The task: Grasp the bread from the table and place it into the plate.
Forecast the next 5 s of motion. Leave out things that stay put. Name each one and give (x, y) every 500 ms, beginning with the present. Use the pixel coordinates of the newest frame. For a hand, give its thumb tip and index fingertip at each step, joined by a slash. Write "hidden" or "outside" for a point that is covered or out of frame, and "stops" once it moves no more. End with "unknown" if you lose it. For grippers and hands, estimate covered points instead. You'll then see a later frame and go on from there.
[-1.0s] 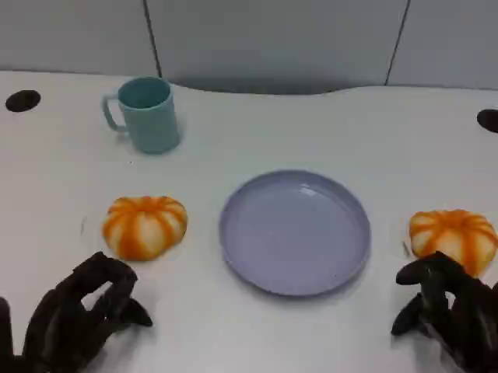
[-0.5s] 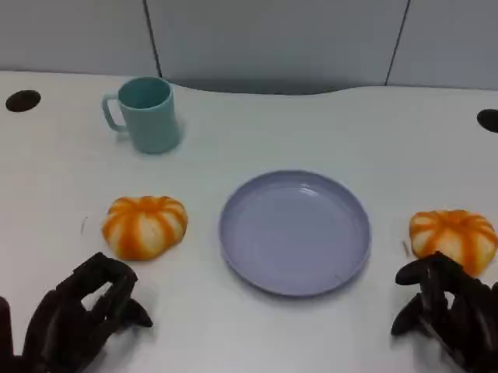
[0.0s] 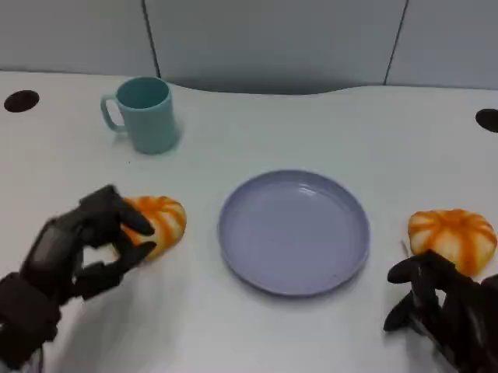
orange striped bread roll: (145, 227) (145, 227) (145, 227) (145, 227) (183, 202) (247, 161) (277, 166) (285, 202) (292, 238) (295, 253) (295, 253)
left black robot hand: (154, 245)/(152, 232) (132, 242)/(164, 166) (143, 244)/(165, 184) (154, 245)/(167, 203) (196, 223)/(204, 184) (261, 185)/(264, 140) (288, 163)/(294, 111) (291, 152)/(302, 90) (294, 142)/(310, 70) (228, 134)/(214, 89) (179, 264)/(151, 215)

